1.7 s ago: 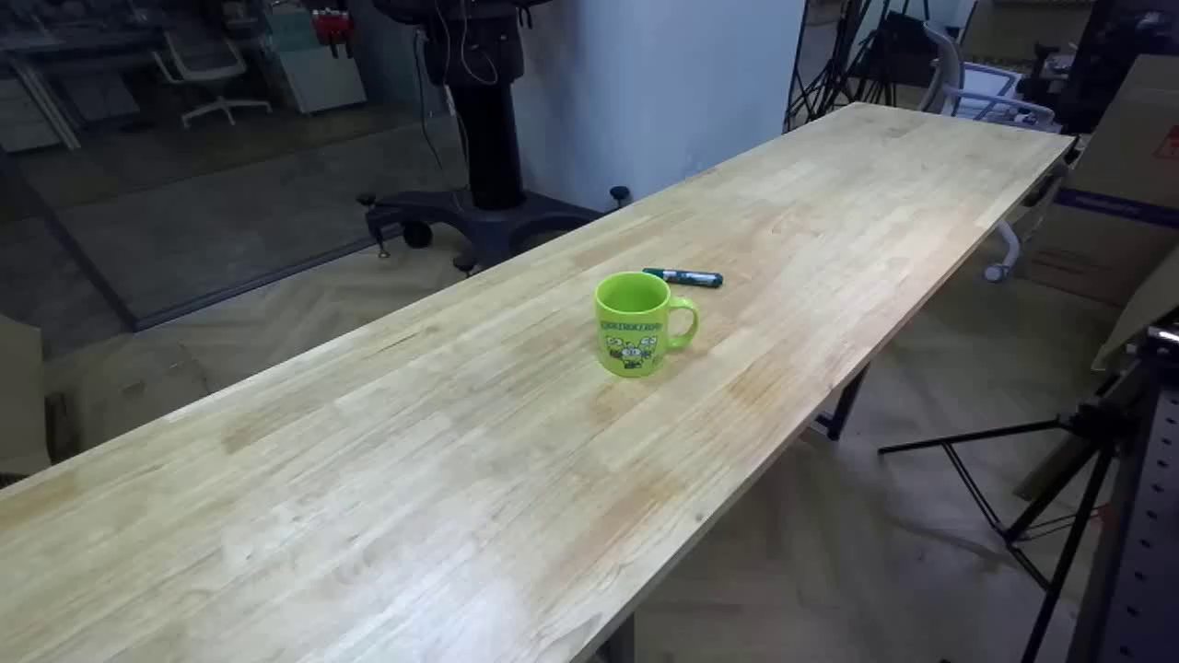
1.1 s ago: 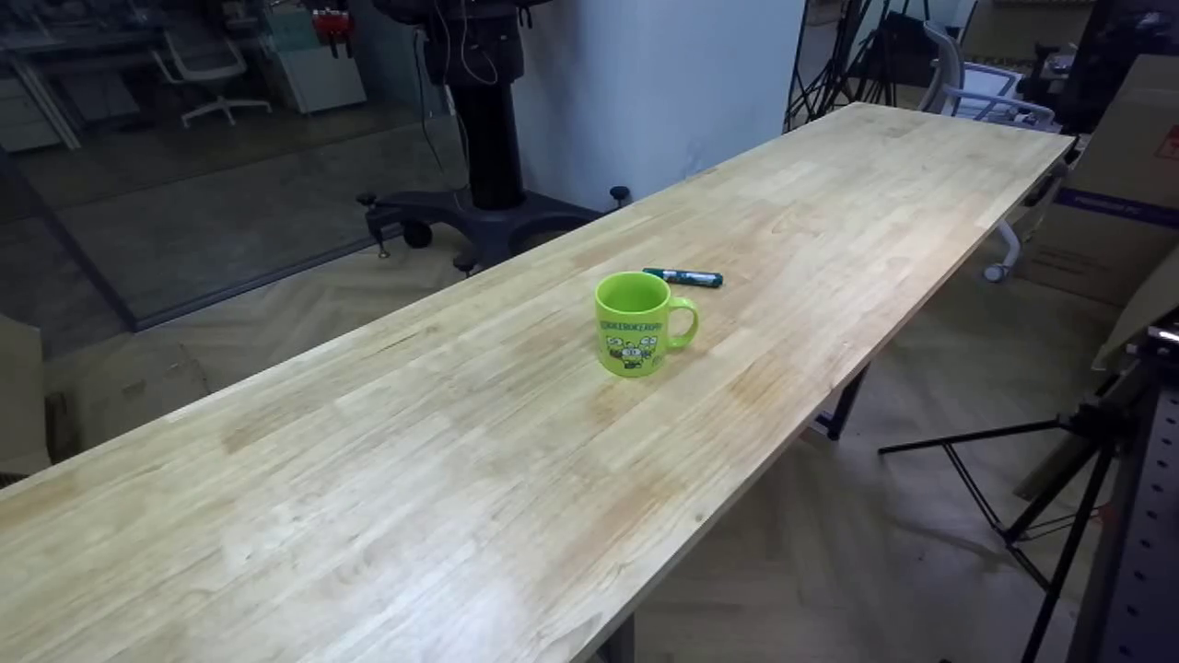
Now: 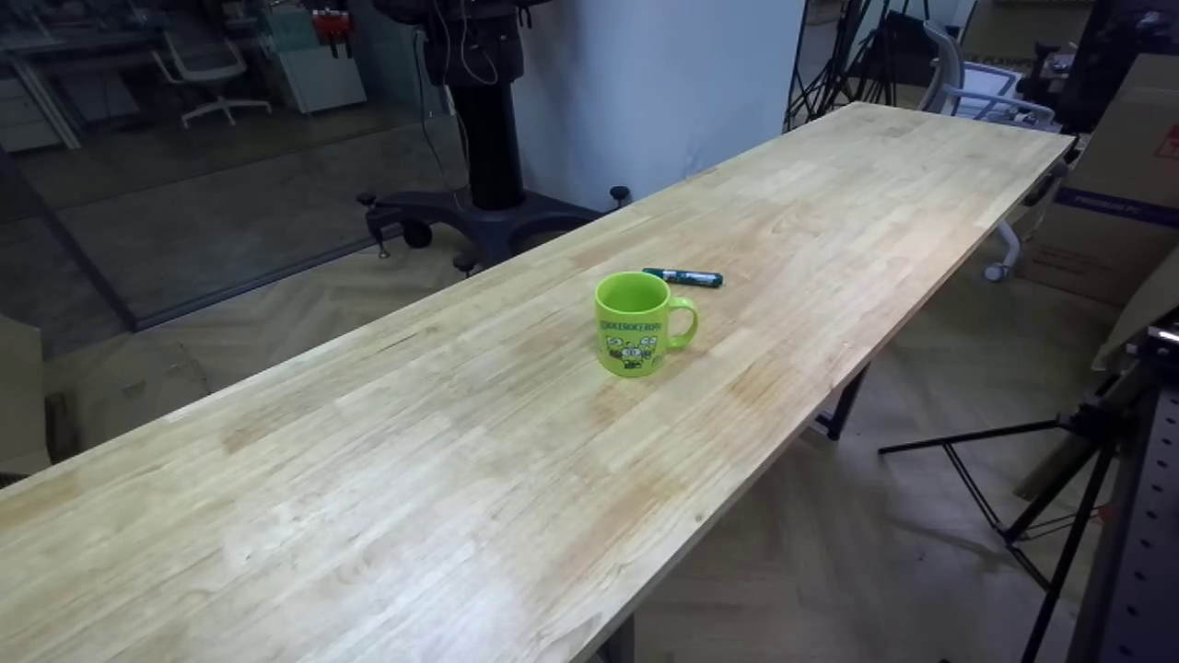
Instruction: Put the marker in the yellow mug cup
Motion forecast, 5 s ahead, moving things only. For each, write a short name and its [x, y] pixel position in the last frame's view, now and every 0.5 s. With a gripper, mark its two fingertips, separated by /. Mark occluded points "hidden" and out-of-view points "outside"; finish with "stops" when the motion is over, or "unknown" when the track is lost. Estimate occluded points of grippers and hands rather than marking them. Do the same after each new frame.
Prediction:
gripper: outside outside outside [836, 31]/[823, 61] [791, 70]/[783, 100] [754, 104]/[744, 137] [715, 204]/[708, 239] [717, 218]/[712, 253] [729, 223]/[723, 255] [723, 234]/[719, 263] [710, 248]/[708, 278]

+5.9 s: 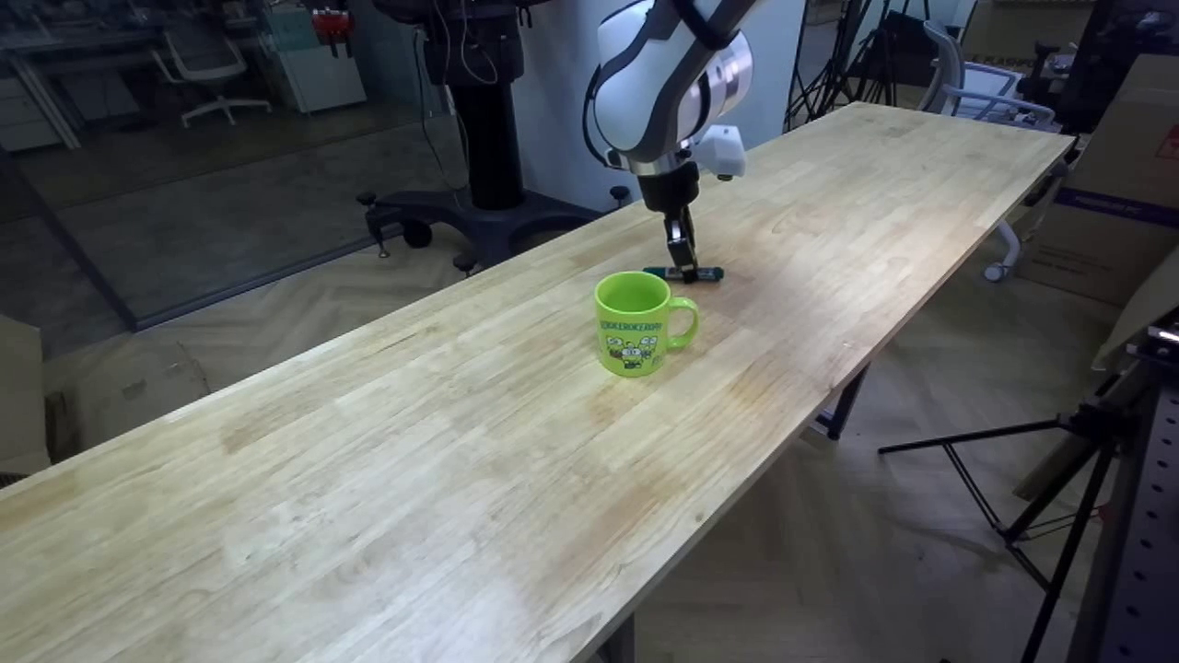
green-capped marker: [682, 274] [676, 272] [672, 236] [661, 201] [644, 210] [626, 219] [556, 253] [557, 248] [591, 220] [614, 228] [628, 247]
gripper: [692, 272]/[693, 280] [684, 277]/[684, 284] [684, 237]/[684, 244] [675, 192]/[675, 201] [675, 186]/[674, 195] [639, 218]/[638, 227] [564, 257]/[562, 268] [562, 258]/[560, 270] [604, 219]/[601, 231] [627, 226]/[624, 238] [642, 250]/[639, 262]

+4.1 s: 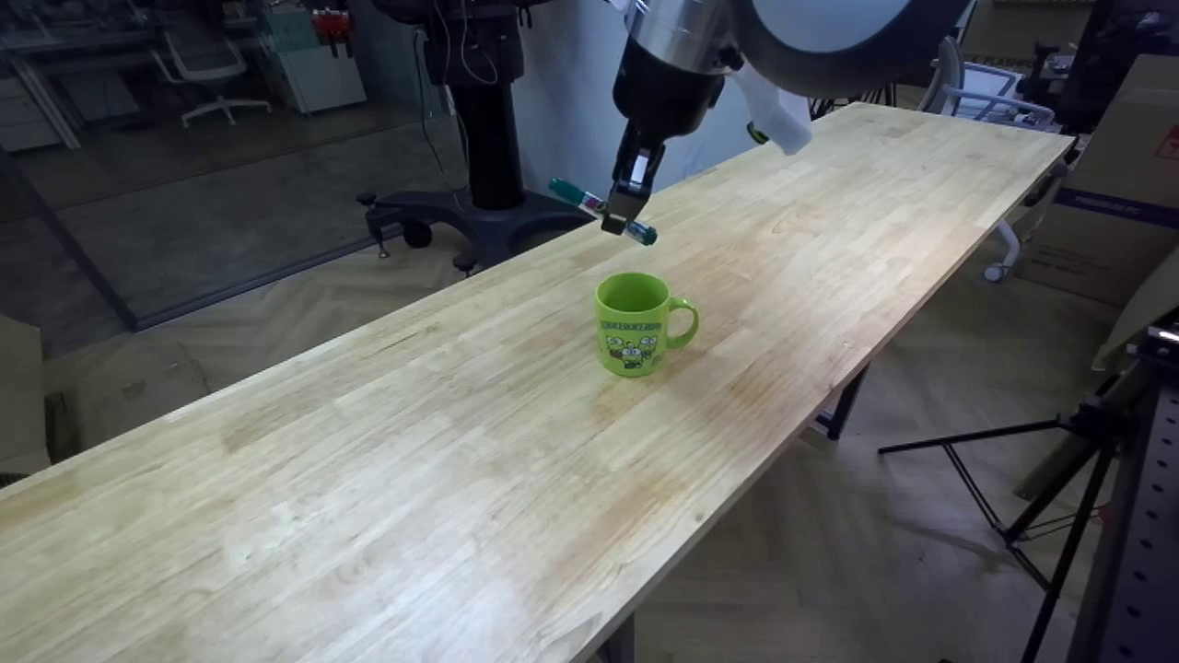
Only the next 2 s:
green-capped marker: [602, 212] [618, 234] [632, 251] [625, 255] [607, 261]
gripper: [614, 214]/[611, 227] [629, 236]/[627, 248] [644, 254]/[643, 266] [636, 258]/[635, 270] [615, 260]/[615, 271]

